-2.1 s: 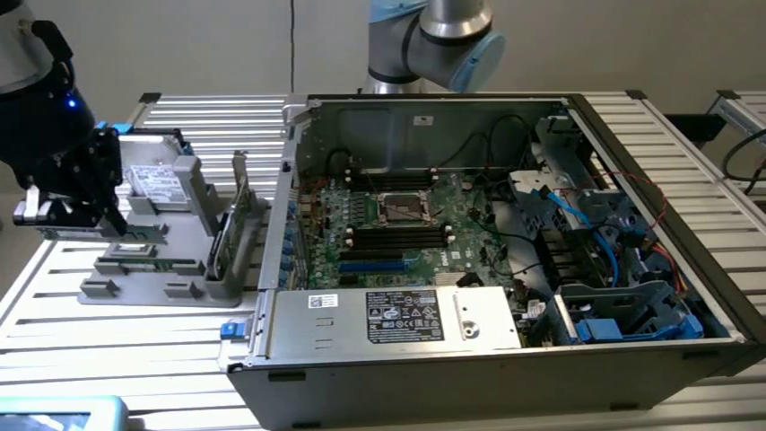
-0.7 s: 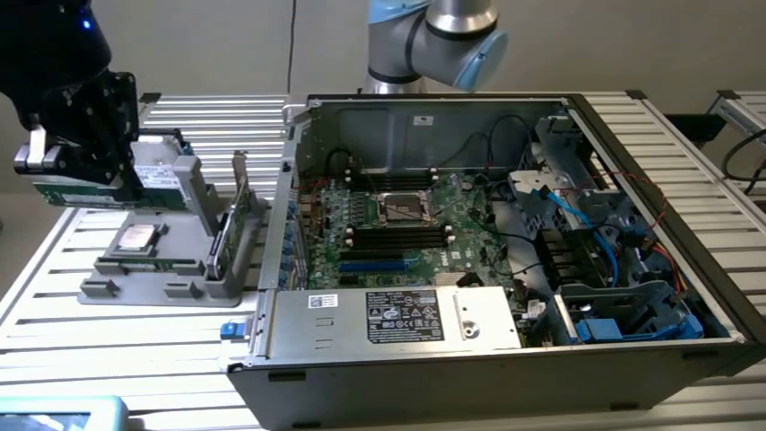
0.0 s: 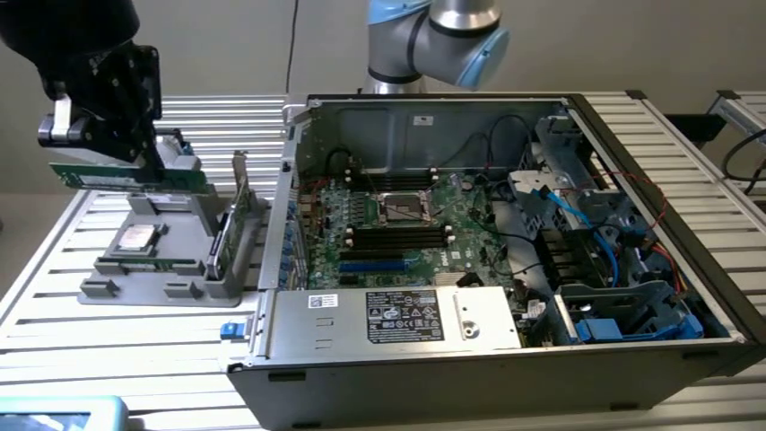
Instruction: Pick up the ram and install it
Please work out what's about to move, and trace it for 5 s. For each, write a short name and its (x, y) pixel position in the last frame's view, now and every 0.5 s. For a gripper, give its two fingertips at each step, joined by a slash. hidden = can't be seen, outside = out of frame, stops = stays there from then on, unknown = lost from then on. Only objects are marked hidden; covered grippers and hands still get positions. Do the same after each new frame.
green RAM stick: (130, 178) (156, 175) (182, 173) (208, 172) (234, 172) (260, 171) (286, 170) (311, 170) (336, 170) (360, 170) (385, 170)
gripper: (152, 178)/(151, 181) (177, 174)/(175, 177) (202, 173)/(201, 176) (228, 172)/(227, 175) (254, 172)/(253, 174) (280, 171)/(279, 173) (305, 170)/(305, 173) (331, 170)/(331, 172) (356, 170)/(356, 172) (382, 170)/(382, 172) (406, 170)/(406, 172)

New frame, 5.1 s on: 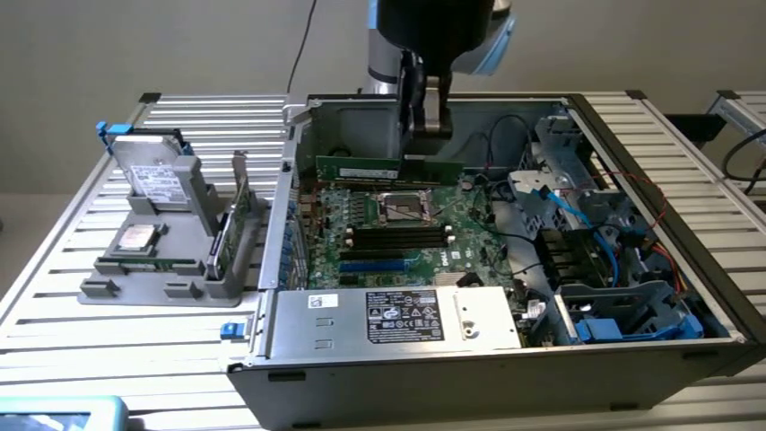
green RAM stick: (390, 170) (398, 168) (406, 165) (410, 162) (409, 156) (407, 152) (406, 146) stops
gripper: (409, 170)/(409, 172) (420, 169)/(421, 171) (428, 164)/(429, 167) (430, 159)/(430, 162) (428, 153)/(428, 155) (426, 148)/(426, 150) (424, 143)/(424, 145) stops

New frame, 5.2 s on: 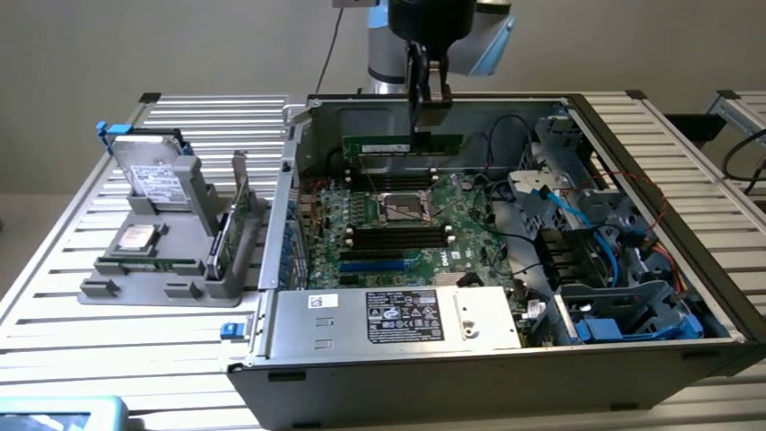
green RAM stick: (402, 146) (402, 148) (402, 150) (403, 152) (403, 152) (403, 153) (403, 156) (402, 160) (403, 166) (403, 172) (403, 178)
gripper: (418, 142)/(419, 144) (417, 147)/(418, 149) (417, 148)/(418, 150) (419, 149)/(419, 151) (418, 148)/(419, 150) (418, 150)/(419, 151) (418, 152)/(418, 154) (417, 158)/(418, 159) (418, 164)/(418, 165) (417, 169)/(418, 171) (417, 175)/(418, 177)

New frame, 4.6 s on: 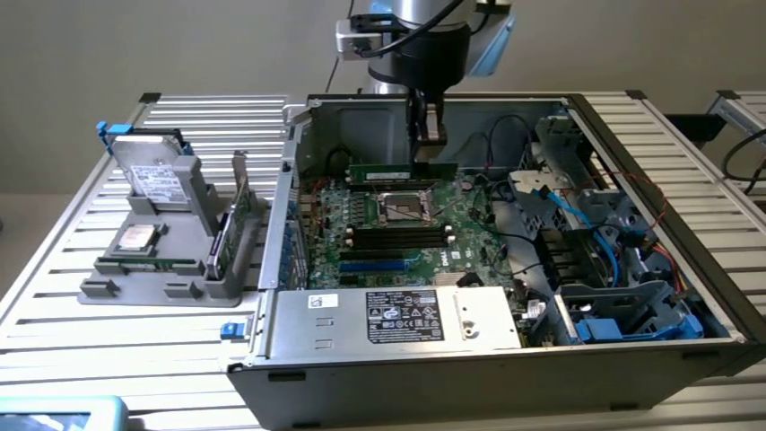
green RAM stick: (403, 174) (403, 179) (403, 184) (403, 189) (403, 192) (403, 194) (403, 195) (403, 198) (403, 201) (403, 204) (403, 207)
gripper: (417, 170)/(418, 172) (417, 176)/(418, 178) (417, 181)/(417, 183) (417, 187)/(417, 189) (417, 191)/(417, 193) (417, 192)/(417, 193) (417, 193)/(417, 194) (416, 195)/(417, 197) (416, 199)/(417, 200) (417, 202)/(418, 204) (418, 206)/(418, 208)

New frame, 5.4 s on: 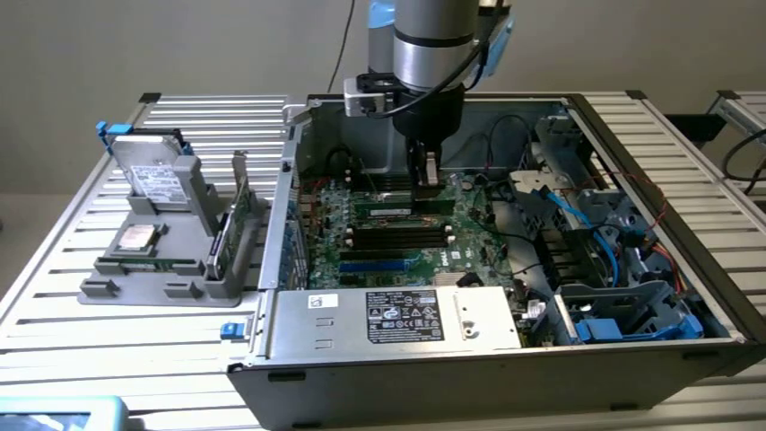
green RAM stick: (403, 210) (403, 211) (403, 213) (403, 214) (402, 215) (402, 216) (402, 218) (402, 219) (402, 221) stops
gripper: (417, 207)/(418, 209) (417, 210)/(418, 211) (417, 212)/(417, 214) (416, 212)/(416, 214) (414, 214)/(415, 215) (415, 215)/(415, 216) (415, 216)/(416, 217) (416, 217)/(416, 219) (415, 219)/(416, 221) stops

